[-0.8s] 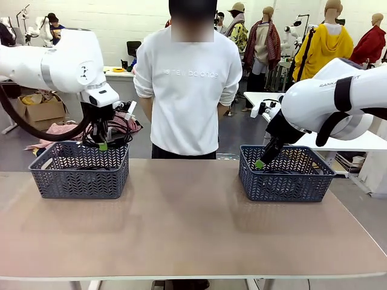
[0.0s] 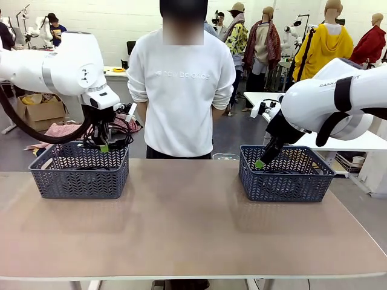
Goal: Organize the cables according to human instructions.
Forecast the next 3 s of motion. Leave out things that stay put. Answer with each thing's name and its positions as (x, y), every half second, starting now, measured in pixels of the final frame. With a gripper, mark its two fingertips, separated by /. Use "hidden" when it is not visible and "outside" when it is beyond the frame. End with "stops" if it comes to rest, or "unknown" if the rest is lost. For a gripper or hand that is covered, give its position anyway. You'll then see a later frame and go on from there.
coiled black cable: (109, 134) (101, 139) (92, 144) (91, 155) (94, 168) stops
robot's left gripper: (105, 151)/(106, 149) (93, 154)/(94, 153) (89, 159)/(90, 158) (89, 162)/(90, 158) (87, 165)/(90, 154) (84, 166)/(89, 153) (82, 167)/(87, 153)

